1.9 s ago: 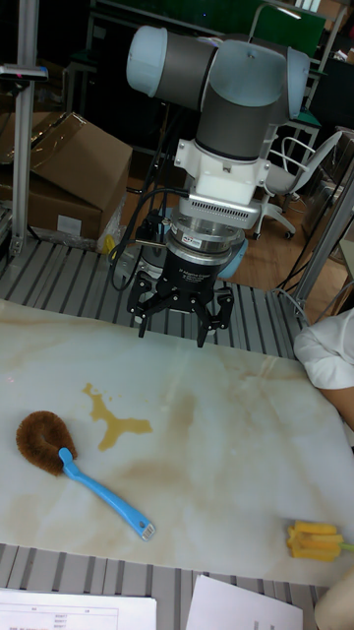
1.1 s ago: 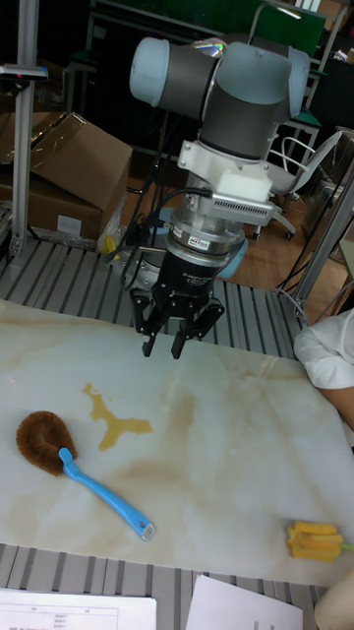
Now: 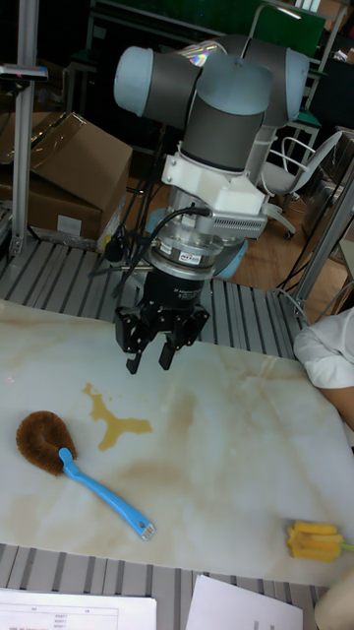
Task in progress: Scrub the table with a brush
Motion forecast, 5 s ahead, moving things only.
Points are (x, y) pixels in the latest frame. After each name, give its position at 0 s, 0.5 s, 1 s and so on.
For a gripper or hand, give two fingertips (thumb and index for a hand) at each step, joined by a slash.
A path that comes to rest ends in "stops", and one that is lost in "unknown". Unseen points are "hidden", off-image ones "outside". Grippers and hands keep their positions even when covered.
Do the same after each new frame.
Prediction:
black two-finger gripper: (133, 373)/(165, 369) (125, 378)/(157, 373) (114, 387)/(145, 382) (106, 396)/(136, 390) (99, 414)/(129, 405) (92, 431)/(123, 420) (76, 441)/(116, 427) (59, 451)/(108, 434) (53, 468)/(103, 449) (50, 480)/(100, 459) (49, 483)/(98, 463)

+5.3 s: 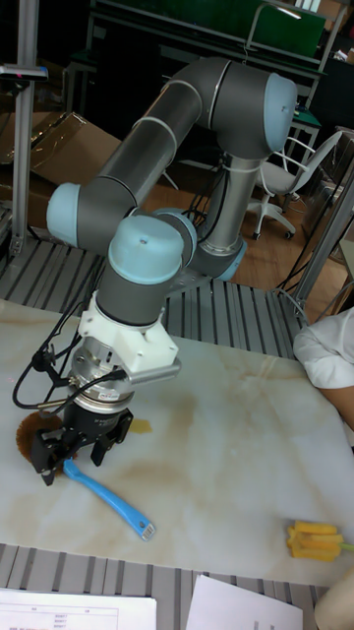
brown scrub brush with blue handle: (73, 468) (73, 468) (73, 468) (73, 468) (73, 468) (78, 467) (99, 452) (118, 449) (133, 459) (141, 471) (143, 475)
black two-finger gripper: (49, 485)/(97, 465) (65, 493)/(112, 472) (79, 502)/(123, 481) (94, 512)/(129, 489) (95, 510)/(120, 491) (97, 505)/(111, 494) (116, 491)/(127, 483) (132, 488)/(143, 481) (144, 497)/(157, 491) (151, 509)/(164, 503) (152, 513)/(165, 507)

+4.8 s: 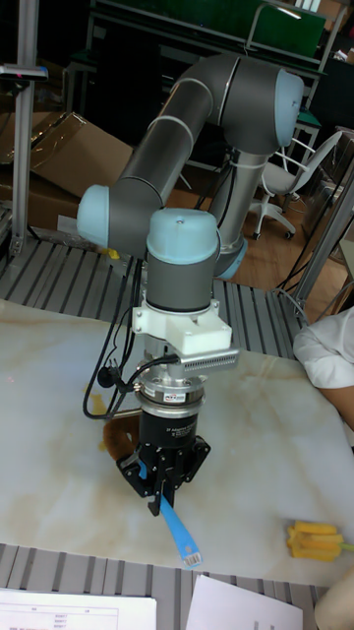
brown scrub brush with blue handle: (146, 478) (138, 471) (129, 460) (126, 447) (131, 438) (133, 439) (134, 446) (136, 449) (133, 440) (118, 435) (128, 443)
black two-finger gripper: (156, 515)/(169, 510) (147, 510)/(160, 505) (137, 497)/(150, 493) (134, 482)/(147, 479) (139, 472)/(151, 469) (140, 473)/(153, 470) (143, 481)/(156, 478) (147, 482)/(159, 478) (144, 471)/(156, 467) (130, 466)/(142, 461) (139, 476)/(151, 472)

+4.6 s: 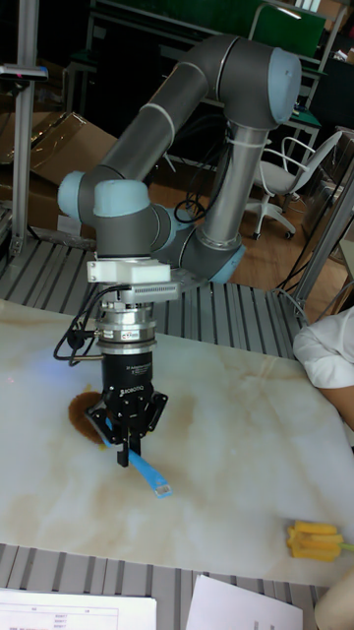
brown scrub brush with blue handle: (112, 436) (132, 445) (139, 446) (143, 445) (113, 424) (111, 422) (127, 432) (143, 443) (155, 446) (166, 446) (155, 446)
black two-finger gripper: (124, 466)/(136, 462) (143, 479)/(155, 475) (150, 479)/(163, 475) (154, 477)/(167, 473) (124, 454)/(136, 450) (122, 451)/(134, 447) (139, 462)/(151, 458) (156, 473)/(169, 468) (167, 476)/(180, 472) (177, 478)/(189, 474) (167, 477)/(179, 473)

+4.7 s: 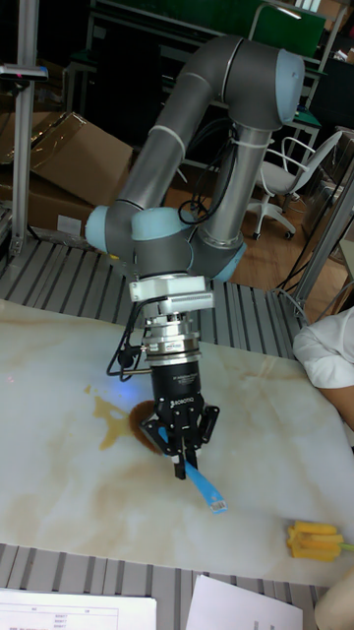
brown scrub brush with blue handle: (170, 447) (145, 445) (119, 443) (144, 444) (143, 440) (123, 435) (119, 429) (120, 433) (126, 444) (144, 457) (122, 445)
black two-finger gripper: (181, 478)/(193, 474) (157, 476)/(170, 472) (134, 473)/(146, 469) (156, 476)/(168, 473) (154, 474)/(166, 471) (135, 468)/(147, 464) (131, 463)/(143, 459) (131, 467)/(143, 464) (137, 479)/(149, 476) (154, 491)/(166, 488) (132, 480)/(144, 477)

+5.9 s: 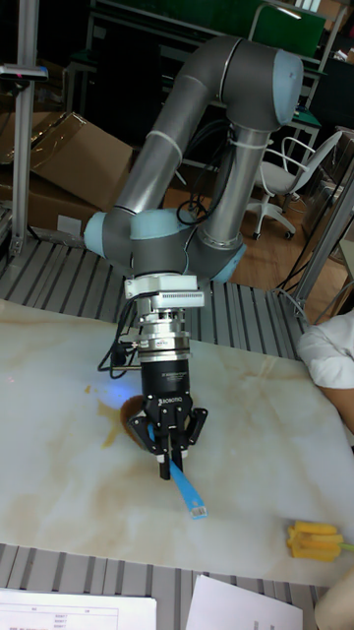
brown scrub brush with blue handle: (158, 445) (121, 430) (131, 433) (132, 432) (121, 426) (120, 425) (137, 431) (143, 433) (132, 431) (121, 429) (114, 427)
black two-finger gripper: (165, 479)/(178, 477) (130, 463)/(142, 460) (141, 467)/(153, 463) (142, 466)/(155, 463) (131, 460)/(143, 457) (131, 459)/(143, 456) (147, 465)/(159, 462) (153, 469)/(165, 465) (142, 466)/(154, 463) (131, 464)/(143, 460) (125, 463)/(137, 458)
human hand: outside (340, 401)/(321, 392) (269, 349)/(240, 332) (226, 318)/(191, 296) outside outside outside outside outside outside outside

